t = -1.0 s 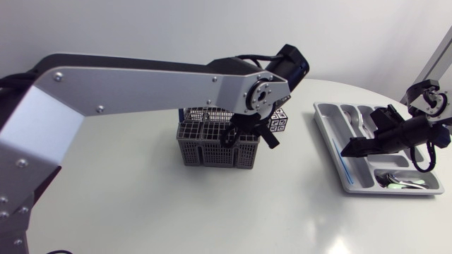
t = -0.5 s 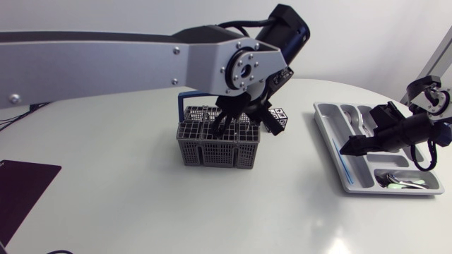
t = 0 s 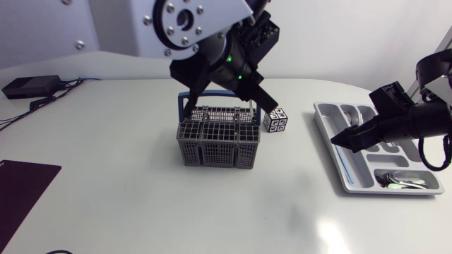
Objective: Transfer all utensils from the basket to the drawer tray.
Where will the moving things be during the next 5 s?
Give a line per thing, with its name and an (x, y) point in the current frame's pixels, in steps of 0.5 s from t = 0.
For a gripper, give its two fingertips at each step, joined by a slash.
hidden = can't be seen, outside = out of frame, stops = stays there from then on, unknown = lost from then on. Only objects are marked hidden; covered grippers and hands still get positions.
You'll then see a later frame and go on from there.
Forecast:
small metal spoon: (251, 111) (257, 128) (268, 145) (268, 145) (289, 149) (310, 154) (352, 162) (400, 171) (413, 179) (410, 181) (406, 181)
robot's left gripper: (249, 82)/(249, 82) (252, 110)/(252, 110) (259, 124)/(259, 124) (260, 126)/(261, 126) (259, 126)/(261, 126) (249, 109)/(260, 110) (214, 79)/(242, 85) (180, 77)/(210, 84) (160, 84)/(190, 91) (136, 86)/(168, 95) (110, 91)/(145, 99)
robot's right gripper: (329, 143)/(351, 134) (297, 145)/(317, 124) (264, 150)/(280, 128) (261, 147)/(271, 136) (263, 143)/(264, 142) (275, 156)/(275, 156) (346, 163)/(346, 162) (389, 172)/(389, 172) (407, 184)/(407, 183) (405, 190)/(405, 181) (408, 175)/(420, 145)

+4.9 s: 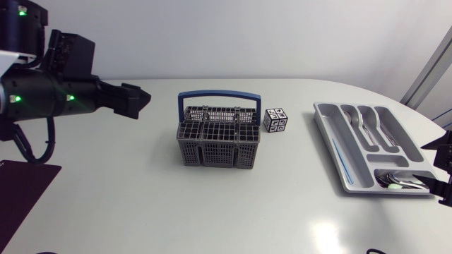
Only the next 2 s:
robot's left gripper: (117, 88)/(152, 97) (88, 108)/(125, 116) (76, 126)/(114, 135) (62, 140)/(102, 146) (60, 154)/(100, 158)
robot's right gripper: (411, 178)/(419, 150) (384, 161)/(407, 131) (367, 144)/(406, 120) (361, 150)/(405, 137) (357, 156)/(399, 153)

